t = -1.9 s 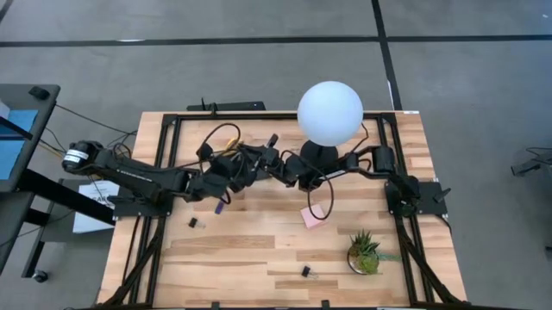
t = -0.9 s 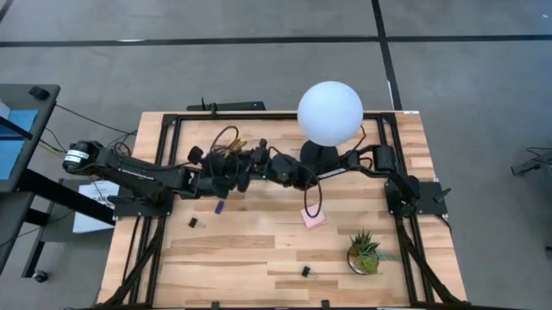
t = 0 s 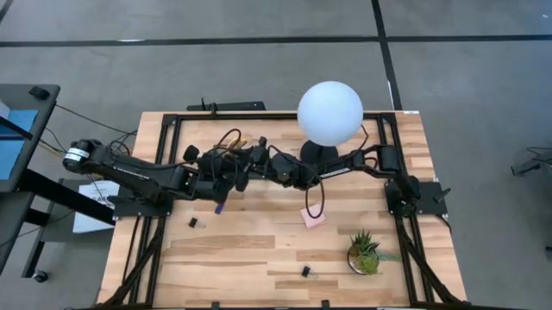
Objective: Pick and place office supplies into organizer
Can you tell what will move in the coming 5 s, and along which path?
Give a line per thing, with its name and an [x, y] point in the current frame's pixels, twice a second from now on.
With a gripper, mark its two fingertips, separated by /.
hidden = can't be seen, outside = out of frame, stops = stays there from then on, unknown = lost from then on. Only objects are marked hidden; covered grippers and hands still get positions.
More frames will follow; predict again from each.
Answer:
robot's left gripper: [223, 153]/[226, 155] [226, 168]/[228, 171] [206, 192]/[208, 194] [202, 205]/[204, 208] [210, 209]/[213, 211] [212, 204]/[214, 206] [213, 204]/[215, 206] [215, 206]/[217, 208] stops
robot's right gripper: [226, 154]/[228, 150] [234, 175]/[236, 170] [264, 201]/[264, 196] [275, 216]/[275, 211] [292, 219]/[292, 214] [311, 229]/[310, 224] [313, 227]/[311, 222] [310, 226]/[308, 221] [310, 225]/[310, 220] [310, 223]/[309, 218] [302, 219]/[302, 219]

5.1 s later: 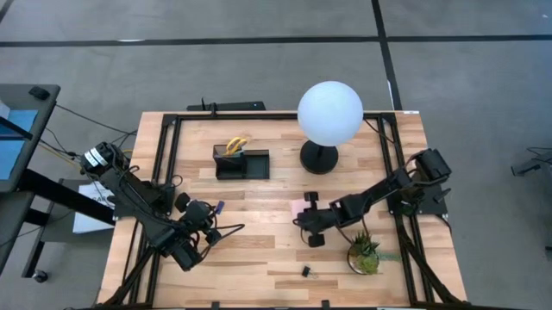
pink sticky note pad: [302, 209] [283, 203] [269, 195] [260, 163] [256, 162] stops
robot's right gripper: [298, 219]/[298, 219] [281, 206]/[281, 206] [266, 198]/[266, 198] [260, 165]/[260, 165] [250, 162]/[250, 162] [250, 164]/[251, 164] [248, 172]/[250, 163] [250, 189]/[252, 181] [250, 220]/[250, 212] [249, 221]/[248, 213] [249, 217]/[249, 208]

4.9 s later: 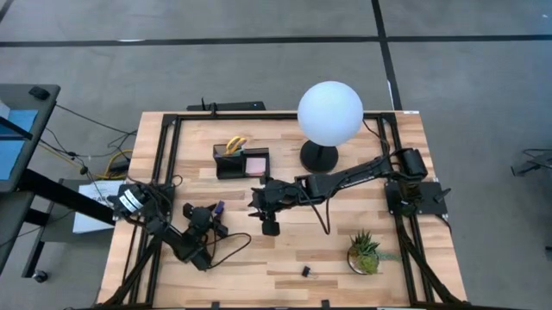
robot's left gripper: [217, 203]/[223, 207] [220, 204]/[223, 206] [221, 204]/[223, 205] [225, 185]/[227, 186] [233, 169]/[235, 170] [231, 166]/[238, 169] [229, 174]/[235, 178] [210, 219]/[216, 224] [196, 226]/[202, 230] [193, 223]/[199, 228] [191, 225]/[197, 229]
robot's right gripper: [248, 215]/[248, 207] [252, 227]/[251, 219] [257, 239]/[255, 231] [259, 240]/[258, 232] [261, 239]/[260, 232] [263, 239]/[262, 231] stops

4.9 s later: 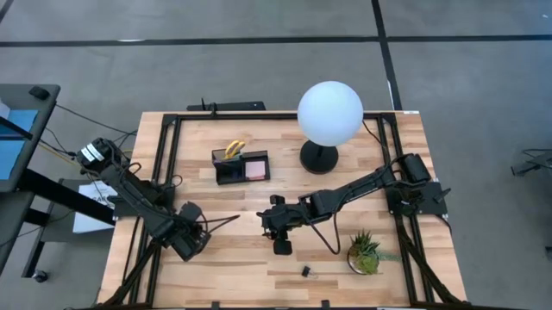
robot's left gripper: [192, 224]/[198, 228] [191, 225]/[197, 229] [197, 227]/[203, 231] [204, 229]/[210, 233] [208, 228]/[214, 232] [203, 227]/[214, 236] [199, 219]/[212, 228] [191, 222]/[206, 228] [188, 221]/[203, 227] [191, 221]/[203, 226] [195, 223]/[203, 226]
robot's right gripper: [262, 235]/[262, 227] [264, 234]/[263, 226] [259, 223]/[259, 215] [243, 167]/[249, 163] [247, 153]/[252, 149] stops

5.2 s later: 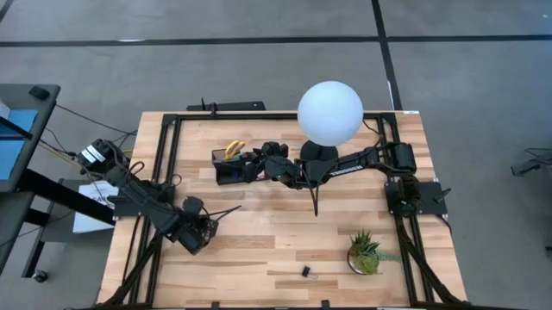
robot's left gripper: [199, 219]/[206, 221] [213, 182]/[219, 184] [221, 164]/[229, 167] [221, 165]/[228, 169] [220, 166]/[228, 171] [224, 169]/[234, 175] [227, 163]/[236, 171] [203, 162]/[214, 168] [204, 166]/[215, 173] stops
robot's right gripper: [247, 152]/[252, 149] [247, 152]/[253, 149] [247, 152]/[253, 149] [247, 153]/[253, 149] [247, 153]/[253, 149] [247, 153]/[253, 149] [246, 154]/[252, 151] [257, 198]/[260, 192] [289, 220]/[292, 212] [289, 256]/[290, 248] [316, 257]/[319, 249]

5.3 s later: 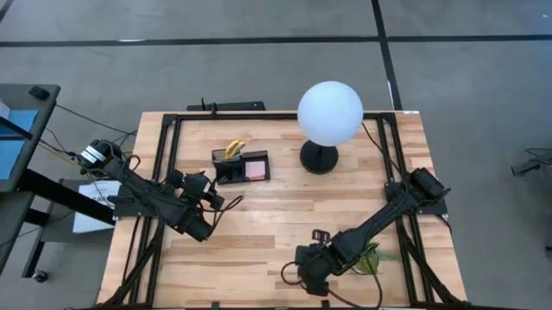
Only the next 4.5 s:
robot's left gripper: [205, 171]/[216, 177] [207, 172]/[217, 178] [207, 172]/[217, 178] [207, 172]/[217, 178] [207, 172]/[217, 178] [208, 173]/[218, 179] [209, 171]/[219, 177] [203, 166]/[214, 172] [199, 160]/[210, 166] [198, 160]/[209, 167]
robot's right gripper: [308, 270]/[308, 261] [304, 276]/[307, 260] [305, 273]/[310, 261] [303, 279]/[308, 266] [303, 278]/[307, 265] [304, 273]/[306, 264] [281, 241]/[284, 233] [238, 183]/[242, 176] [226, 170]/[230, 163] [221, 169]/[228, 159]

